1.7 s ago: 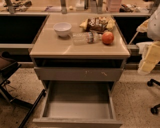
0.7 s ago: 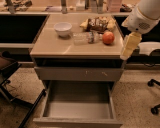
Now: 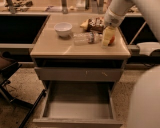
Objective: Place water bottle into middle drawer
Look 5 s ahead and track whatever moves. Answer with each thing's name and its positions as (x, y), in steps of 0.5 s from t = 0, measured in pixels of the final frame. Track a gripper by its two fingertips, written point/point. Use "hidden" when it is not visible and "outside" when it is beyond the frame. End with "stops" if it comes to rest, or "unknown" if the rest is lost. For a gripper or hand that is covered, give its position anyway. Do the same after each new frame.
clear plastic water bottle: (88, 38) (87, 38) (87, 38) (83, 39) (82, 39) (83, 39) (84, 40) (85, 39) (85, 32) (91, 26) (112, 25)
robot gripper: (104, 47)/(103, 41) (96, 44)/(96, 38) (93, 45)/(92, 38) (83, 51)/(80, 37) (80, 52)/(76, 36) (79, 52)/(76, 37) (78, 50)/(76, 39) (78, 47)/(77, 39) (76, 39)/(75, 33) (78, 34)/(78, 28) (94, 36)/(93, 30)

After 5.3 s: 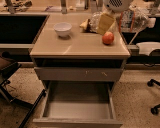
clear plastic water bottle: (121, 22) (127, 29) (146, 49) (149, 65) (148, 69) (131, 85) (105, 105) (102, 107) (96, 107) (89, 105) (88, 102)
robot gripper: (100, 34)/(99, 27) (106, 39)/(104, 32) (124, 55)/(122, 48) (129, 69)/(128, 62) (128, 71)/(128, 64) (113, 85)/(113, 79) (91, 104)/(92, 99) (88, 106)/(89, 101) (84, 104)/(85, 99) (79, 100)/(81, 96) (78, 96)/(80, 93)

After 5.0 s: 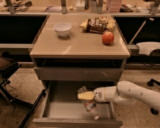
clear plastic water bottle: (88, 102) (85, 106) (83, 102) (83, 95) (82, 93) (84, 95) (85, 97) (87, 98) (89, 99) (90, 99) (92, 99)
robot gripper: (78, 96)/(80, 93) (76, 101)/(78, 98) (75, 96)/(78, 93) (75, 89)/(79, 87) (75, 86)/(79, 85) (77, 88)/(81, 87) (78, 90)/(82, 89) (80, 91)/(84, 90) (82, 92)/(86, 91) (83, 93)/(88, 91) (84, 93)/(89, 92)

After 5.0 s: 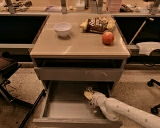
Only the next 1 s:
robot gripper: (84, 93)/(89, 92) (84, 93)/(94, 91) (81, 94)/(100, 91)

